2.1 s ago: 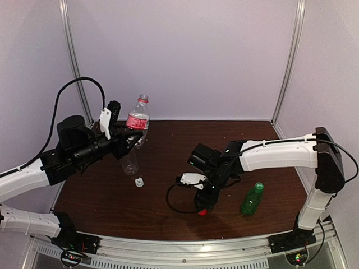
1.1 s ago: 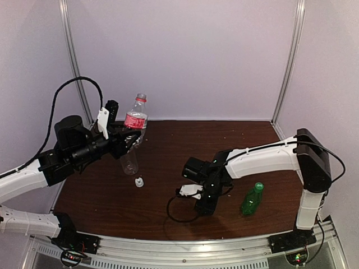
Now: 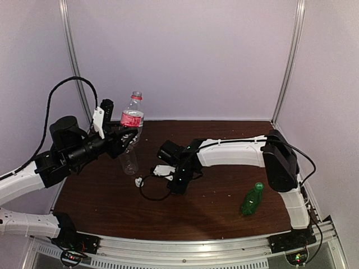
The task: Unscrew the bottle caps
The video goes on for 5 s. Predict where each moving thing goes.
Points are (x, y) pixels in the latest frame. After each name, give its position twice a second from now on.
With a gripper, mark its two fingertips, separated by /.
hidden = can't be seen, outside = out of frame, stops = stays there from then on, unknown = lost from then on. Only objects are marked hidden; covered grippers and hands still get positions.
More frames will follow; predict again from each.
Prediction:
clear bottle with red label: (131, 120) (132, 122) (143, 131) (156, 143) (158, 142) (161, 141) (169, 142) (174, 155) (173, 157) stops
robot's left gripper: (128, 125)/(136, 130) (129, 126)/(137, 131) (140, 135)/(146, 142) (154, 146)/(157, 154) (156, 147)/(159, 155) (155, 144)/(159, 152) (137, 136)/(153, 149) (125, 132)/(144, 143) (123, 132)/(142, 142) stops
robot's right gripper: (174, 191)/(176, 187) (176, 187)/(183, 173) (176, 129)/(189, 115) (163, 118)/(171, 109) (160, 123)/(164, 118) (159, 123)/(161, 121) (168, 122)/(171, 119) (169, 145)/(172, 141) (169, 148)/(173, 145) (167, 152)/(175, 146) (170, 147)/(186, 135)

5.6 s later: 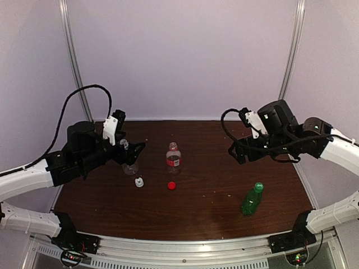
green plastic bottle: (252, 200) (252, 200) (251, 200) (239, 191) (198, 164) (175, 162) (162, 159) (164, 154) stops
green bottle cap: (259, 187) (259, 187) hidden hidden (212, 147) (190, 142) (175, 138) (173, 130) stops
robot's left gripper: (125, 134)/(144, 144) (129, 136)/(147, 147) (129, 136)/(147, 147) (131, 136)/(149, 147) (151, 139)/(161, 157) (163, 153)/(167, 174) (166, 161)/(169, 172) (170, 154)/(173, 164) (171, 152)/(174, 161) stops
robot's right gripper: (229, 151)/(249, 144) (241, 183)/(259, 177) (248, 191)/(260, 186) (248, 184)/(254, 182) (205, 152)/(210, 149) (171, 144)/(175, 141) (168, 146)/(171, 143) (170, 129)/(179, 123) (166, 123)/(174, 119) (165, 123)/(171, 120) (165, 126)/(168, 124)

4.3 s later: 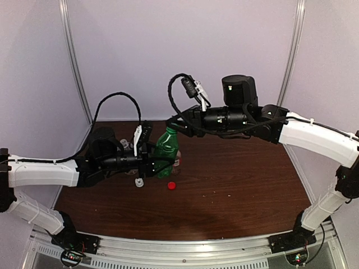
green plastic bottle: (166, 152) (166, 152) (166, 155) (166, 159) (165, 151) (164, 148) (163, 148) (161, 151) (159, 157) (159, 151) (159, 150)
green bottle cap: (172, 127) (173, 127) (172, 129) (169, 131) (170, 124) (170, 121) (169, 121) (167, 124) (166, 130) (165, 124) (165, 123)
robot's left gripper: (171, 152)/(174, 161) (171, 152)/(174, 161) (171, 151)/(174, 160) (176, 165)/(170, 174) (174, 151)/(172, 161) (170, 149)/(173, 157) (169, 147)/(172, 156) (167, 151)/(169, 160) (166, 158)/(167, 168) (165, 149)/(167, 159) (165, 149)/(168, 158)
robot's right gripper: (166, 123)/(172, 120) (164, 126)/(170, 123) (164, 127)/(167, 124) (165, 140)/(162, 133) (171, 123)/(175, 113) (161, 119)/(173, 114) (162, 118)/(167, 116) (161, 124)/(163, 119) (165, 136)/(162, 128) (164, 120)/(171, 112) (157, 121)/(165, 117)

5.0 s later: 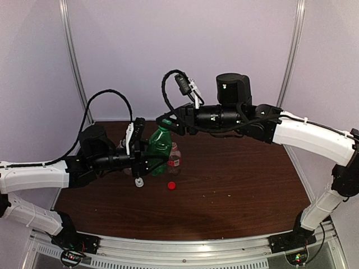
green plastic bottle: (159, 150) (159, 151) (159, 153) (158, 152) (158, 144) (157, 143) (159, 151) (162, 157) (162, 146) (161, 141) (161, 141)
green bottle cap: (165, 123) (165, 124) (165, 127) (164, 126) (163, 117) (163, 117) (166, 124) (169, 129) (169, 119) (169, 114) (168, 114)
robot's left gripper: (165, 149)/(168, 158) (164, 148)/(168, 158) (166, 155)/(167, 165) (165, 152)/(167, 162) (162, 142)/(166, 150) (161, 142)/(166, 150) (167, 151)/(167, 161) (171, 163)/(166, 174) (169, 145)/(171, 155) (166, 139)/(170, 148) (166, 140)/(170, 150)
robot's right gripper: (157, 121)/(164, 117) (158, 122)/(161, 119) (162, 133)/(159, 127) (167, 127)/(168, 115) (158, 114)/(171, 109) (158, 115)/(163, 113) (163, 125)/(163, 121) (175, 138)/(169, 126) (167, 113)/(175, 102) (157, 115)/(168, 110) (157, 112)/(167, 108)

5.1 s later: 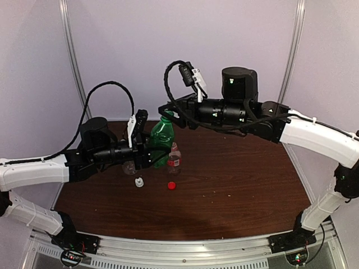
red bottle cap: (171, 186) (171, 186) (171, 186) (171, 186) (171, 186) (171, 185) (158, 183) (159, 185) stops
green plastic bottle: (161, 141) (160, 141) (160, 141) (159, 148) (160, 155) (161, 151) (159, 145) (160, 146) (161, 147) (167, 146) (180, 142)
green bottle cap: (168, 114) (167, 114) (166, 114) (166, 120) (166, 127) (176, 170) (247, 176) (276, 177) (302, 178) (305, 181) (305, 181)
robot's left gripper: (166, 140)/(170, 150) (165, 140)/(169, 149) (164, 139)/(169, 148) (167, 146)/(168, 156) (169, 158)/(166, 169) (169, 152)/(168, 164) (164, 143)/(166, 154) (162, 143)/(166, 153) (164, 146)/(169, 156) (170, 145)/(174, 154) (181, 139)/(186, 148)
robot's right gripper: (159, 110)/(167, 106) (158, 111)/(166, 106) (157, 113)/(162, 110) (160, 120)/(162, 116) (164, 133)/(161, 127) (173, 123)/(171, 110) (187, 118)/(196, 110) (227, 125)/(243, 123) (245, 131)/(262, 131) (249, 129)/(265, 129) (240, 130)/(255, 129)

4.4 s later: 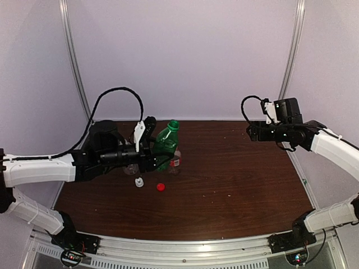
green plastic bottle: (165, 146) (179, 142) (192, 138) (195, 139) (196, 141) (203, 138) (208, 144) (209, 153) (208, 160) stops
robot's left gripper: (168, 146)/(173, 155) (179, 139)/(184, 148) (194, 139)/(198, 147) (199, 141)/(202, 149) (199, 141)/(202, 148) (194, 139)/(202, 153) (177, 135)/(189, 149) (159, 128)/(175, 141) (148, 125)/(167, 137) (141, 123)/(161, 135) (132, 119)/(152, 131)
robot's right gripper: (247, 130)/(264, 130) (243, 131)/(258, 130) (225, 120)/(233, 115) (201, 119)/(207, 115) (198, 122)/(200, 120) (202, 121)/(205, 119) (207, 126)/(212, 125) (206, 139)/(211, 137) (203, 147)/(207, 145) (201, 151)/(210, 146) (202, 147)/(215, 139)

